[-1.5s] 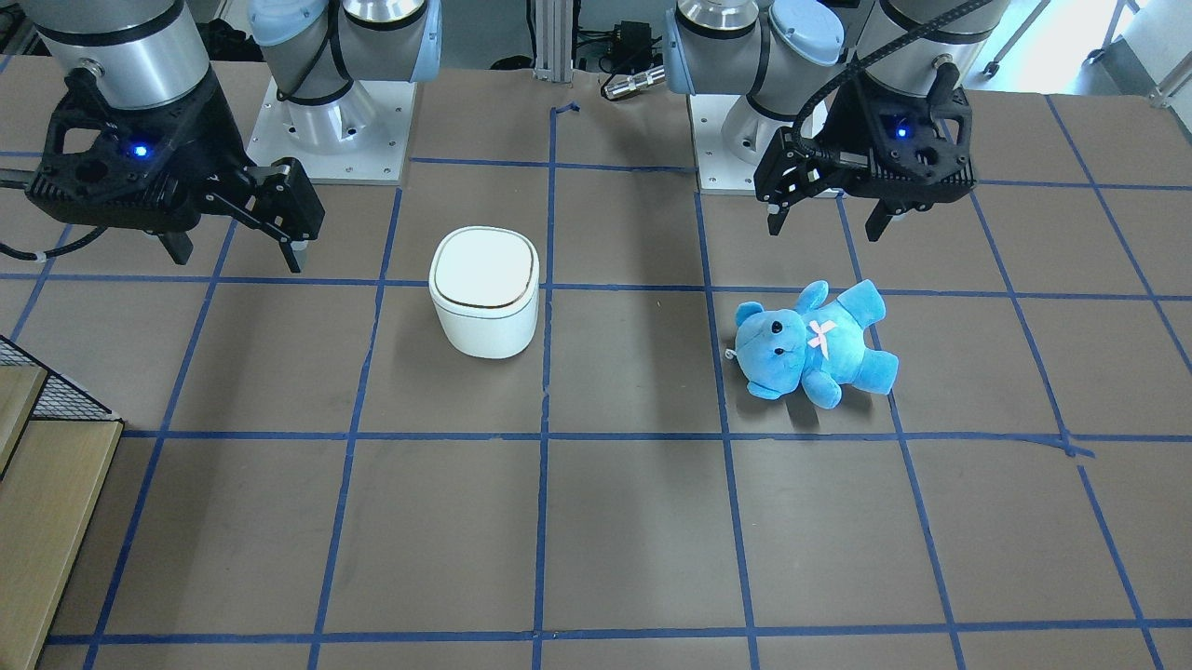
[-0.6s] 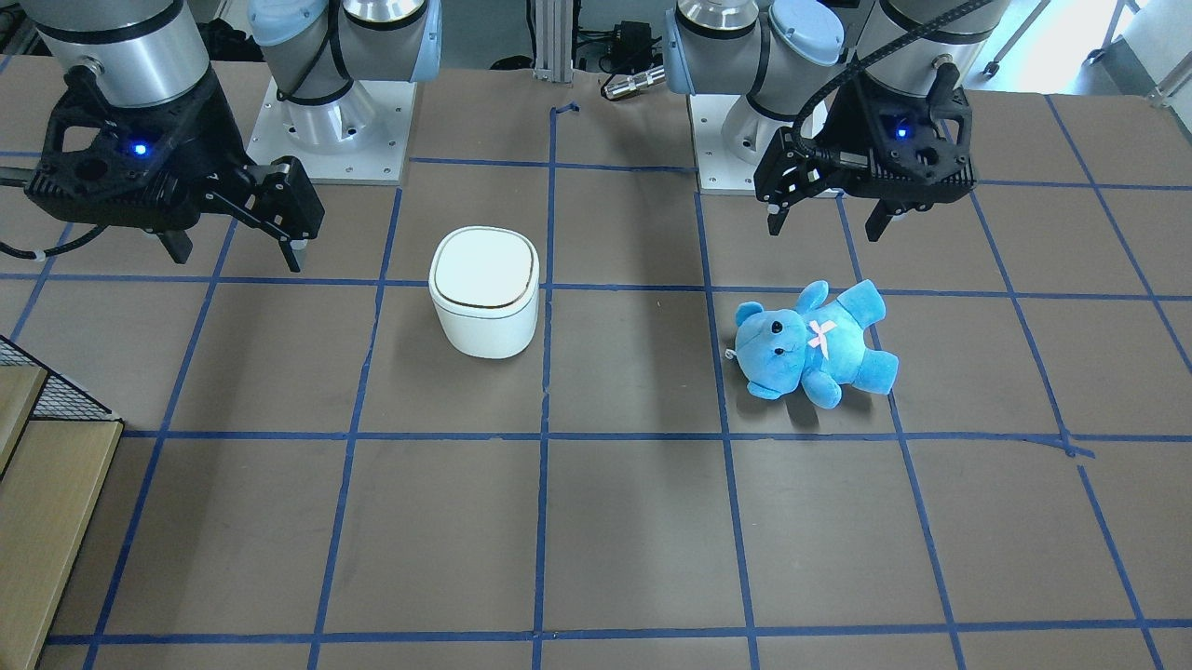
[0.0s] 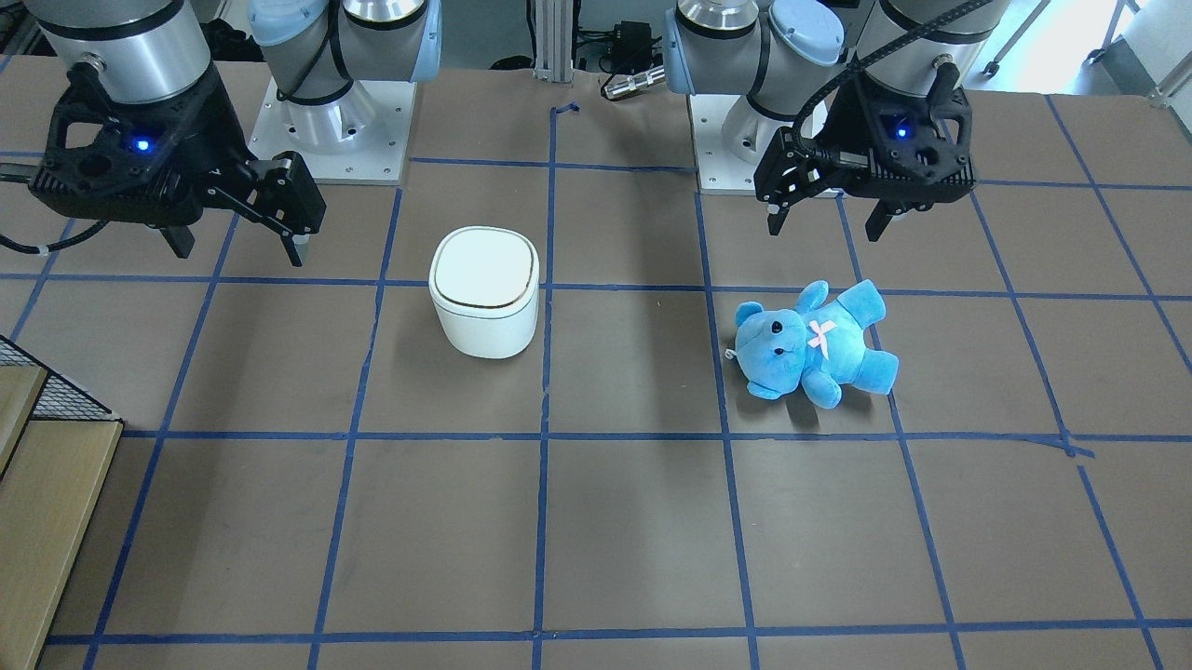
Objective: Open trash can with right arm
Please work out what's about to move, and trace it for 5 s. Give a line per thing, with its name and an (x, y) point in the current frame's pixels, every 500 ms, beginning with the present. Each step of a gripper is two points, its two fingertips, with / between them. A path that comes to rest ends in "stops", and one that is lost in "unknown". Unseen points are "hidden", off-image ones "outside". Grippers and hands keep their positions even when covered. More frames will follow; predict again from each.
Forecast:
white trash can lid: (484, 266) (484, 266) (484, 266) (484, 266) (484, 266) (484, 266) (484, 266) (484, 267) (487, 266) (498, 258) (503, 251)
robot's right gripper: (321, 259)/(223, 251) (326, 248)/(229, 241) (368, 234)/(278, 230) (448, 219)/(385, 210) (468, 222)/(466, 221) (481, 241)/(481, 241) (486, 248)/(486, 248) (483, 255)/(483, 255) (484, 258)/(483, 258) (478, 224)/(478, 224) (461, 216)/(434, 209)

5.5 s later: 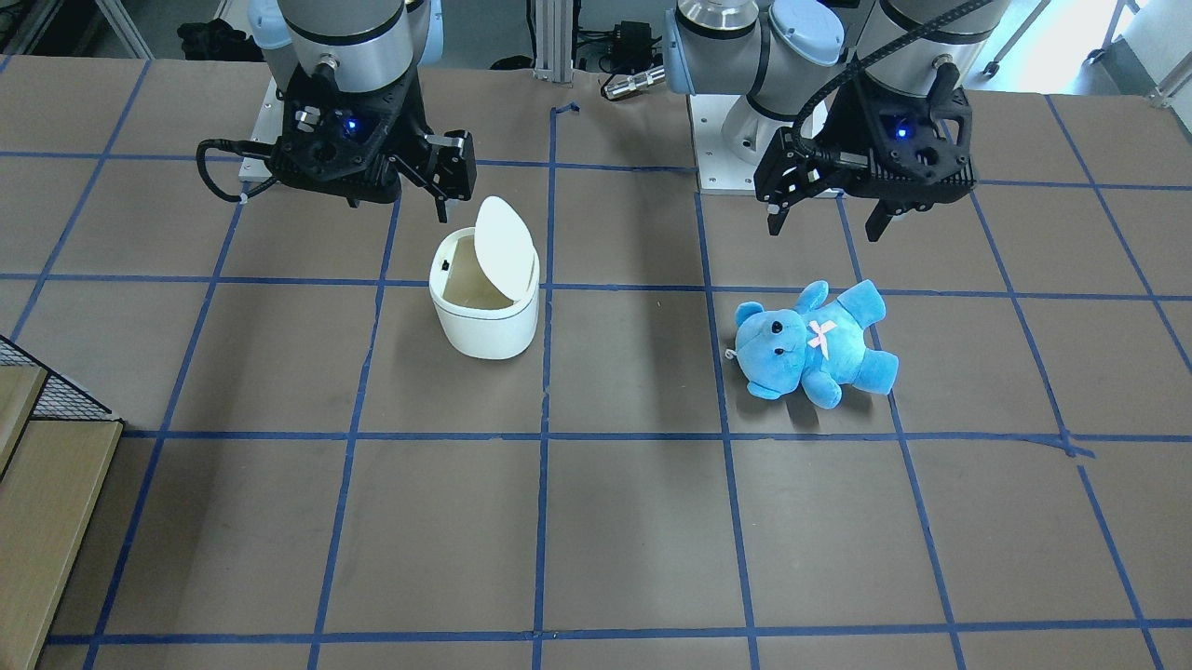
robot's right gripper: (441, 218)/(353, 206) (377, 230)/(285, 223) (344, 240)/(247, 233) (332, 252)/(238, 244) (318, 255)/(224, 245) (310, 251)/(215, 239) (287, 254)/(186, 240) (298, 263)/(200, 252) (330, 242)/(238, 235) (323, 236)/(229, 228) (326, 233)/(233, 225)

